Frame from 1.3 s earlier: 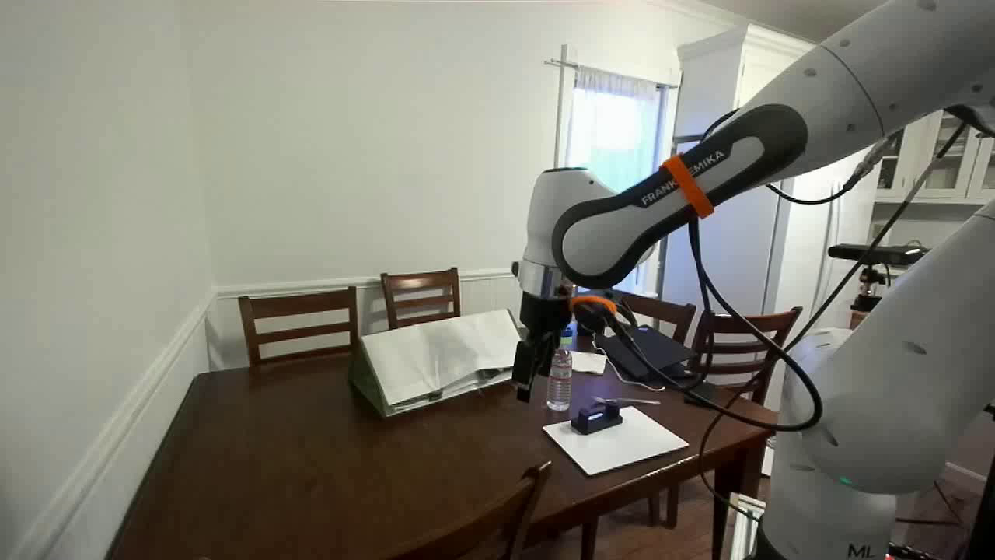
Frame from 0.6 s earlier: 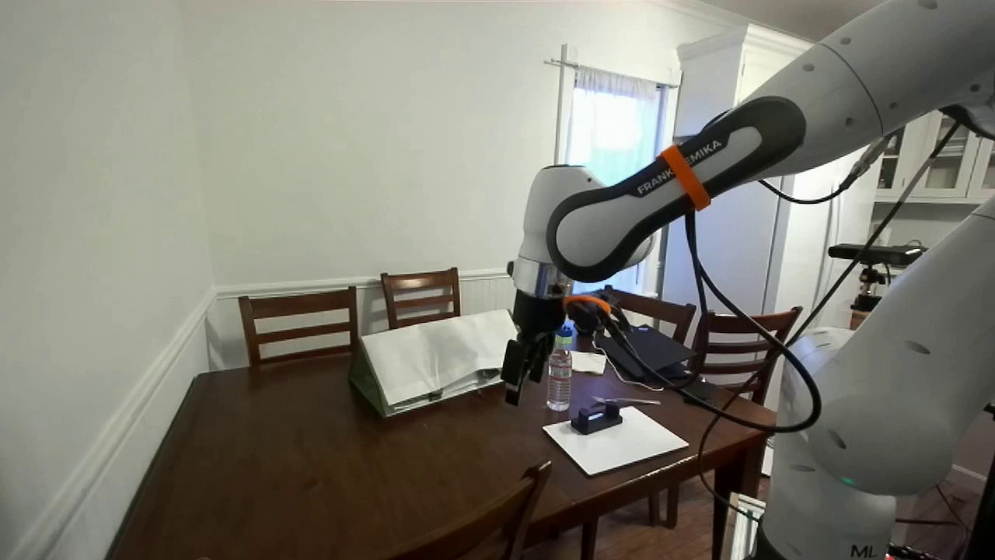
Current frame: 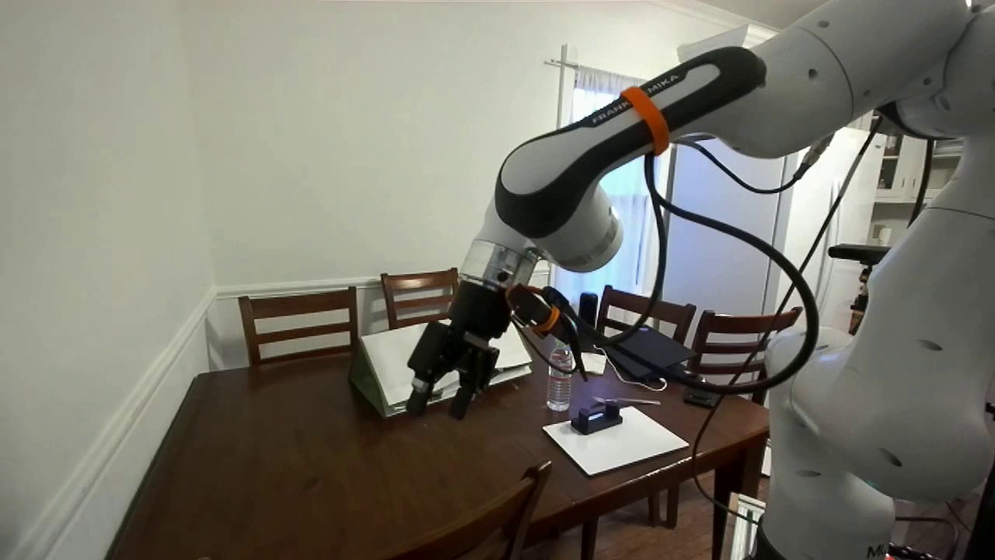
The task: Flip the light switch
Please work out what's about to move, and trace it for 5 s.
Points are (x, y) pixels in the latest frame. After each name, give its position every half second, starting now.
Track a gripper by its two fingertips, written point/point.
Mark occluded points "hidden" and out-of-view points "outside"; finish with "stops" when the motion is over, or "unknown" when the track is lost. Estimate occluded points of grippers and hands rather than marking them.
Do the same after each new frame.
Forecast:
gripper: (453, 417)/(414, 413) (359, 441)/(305, 403) (231, 474)/(169, 417) (117, 441)/(92, 410) outside outside outside outside outside outside outside

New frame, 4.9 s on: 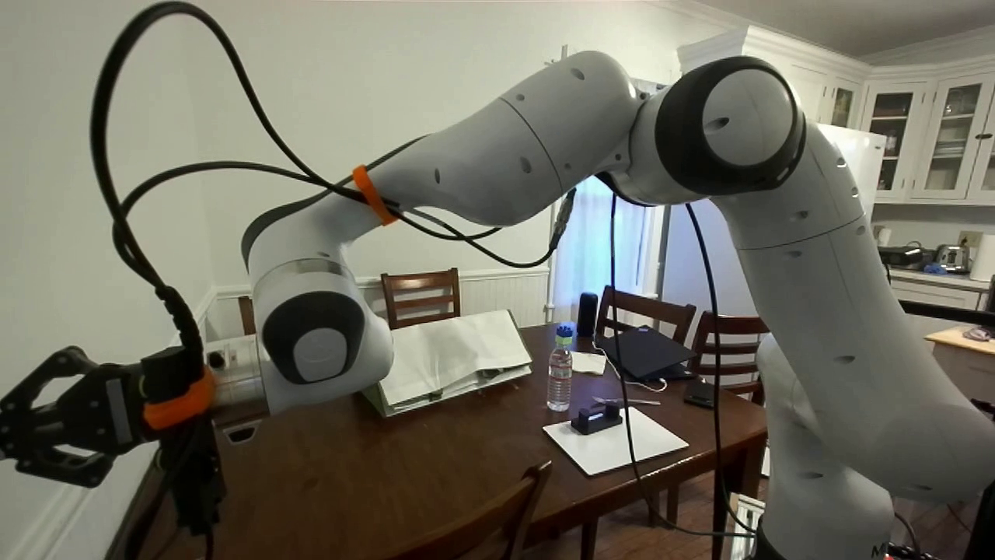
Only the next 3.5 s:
gripper: outside outside outside (62, 432)/(60, 429) (198, 437)/(154, 406) (353, 413)/(291, 392) (455, 329)/(402, 328) (509, 271)/(460, 273)

